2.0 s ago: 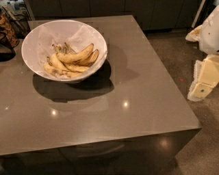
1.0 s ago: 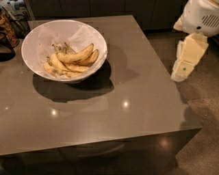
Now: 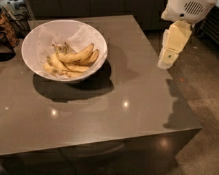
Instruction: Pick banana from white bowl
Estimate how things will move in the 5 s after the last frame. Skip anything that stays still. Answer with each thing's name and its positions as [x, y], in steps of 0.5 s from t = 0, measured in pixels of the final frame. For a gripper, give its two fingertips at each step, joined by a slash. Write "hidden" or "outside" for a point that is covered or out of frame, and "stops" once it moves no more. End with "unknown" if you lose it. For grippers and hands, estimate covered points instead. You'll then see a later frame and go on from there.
robot gripper: [164, 67]/[163, 16] [145, 59]/[141, 8] [129, 51]/[120, 1] [116, 46]/[109, 1] [104, 42]/[97, 0] [95, 40]/[89, 0] [94, 42]/[88, 0] [91, 47]/[86, 8] [88, 49]/[84, 13] [86, 51]/[82, 18] [85, 54]/[81, 24]

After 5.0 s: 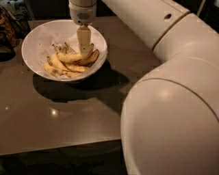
yellow banana: [75, 56] [75, 56] [75, 56] [75, 56] [74, 55] [74, 55] [74, 54] [77, 51] [82, 45] [85, 42] [87, 39]
robot gripper: [85, 54]/[81, 24] [84, 57]/[81, 29] [84, 60]/[81, 34] [84, 62]/[82, 39] [84, 63]/[82, 44] [84, 63]/[83, 49] [84, 63]/[82, 52] [86, 61]/[85, 50] [91, 55]/[90, 44] [95, 53]/[93, 41] [98, 51]/[97, 39]

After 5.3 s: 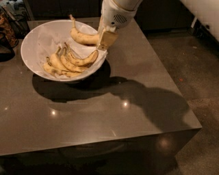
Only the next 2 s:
yellow banana: [89, 37] [90, 39] [91, 40] [93, 57] [95, 75]
robot gripper: [101, 50]/[99, 38] [102, 52]/[101, 39] [104, 54]/[103, 41] [106, 72]/[106, 57] [108, 91]/[108, 72]

